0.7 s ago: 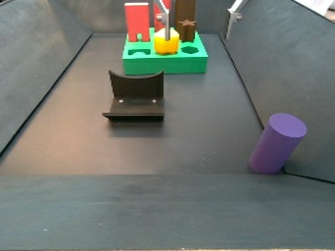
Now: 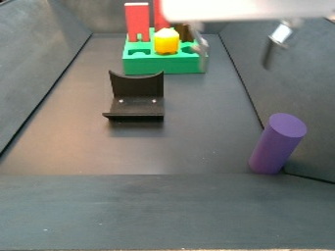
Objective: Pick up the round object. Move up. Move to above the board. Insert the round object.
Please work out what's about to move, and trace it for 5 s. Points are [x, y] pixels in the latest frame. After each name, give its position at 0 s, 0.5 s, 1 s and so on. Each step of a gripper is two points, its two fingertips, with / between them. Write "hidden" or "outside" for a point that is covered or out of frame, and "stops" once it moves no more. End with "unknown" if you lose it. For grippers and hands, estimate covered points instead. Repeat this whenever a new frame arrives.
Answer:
purple cylinder: [277, 144] [277, 144] [277, 144] [277, 144] [276, 145] [275, 145] [276, 142] [279, 137] [281, 133] [287, 110] [295, 83]
gripper: [203, 67]/[257, 65] [249, 105]/[307, 104] [284, 131]/outside [276, 133]/[330, 131] [258, 131]/[307, 126] [266, 135]/[288, 132] [268, 137]/[289, 134] [267, 135]/[288, 132] [273, 123]/[295, 120] [278, 109]/[302, 106] [288, 70]/[317, 68]

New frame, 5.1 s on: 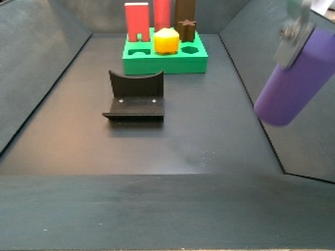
purple cylinder: [297, 78] [277, 50] [256, 22] [235, 0] [218, 0] hidden hidden hidden [163, 0] [162, 5] [163, 14]
gripper: [290, 63]/[320, 61] [312, 11]/outside outside outside outside outside outside outside outside outside [156, 10]/[169, 10]

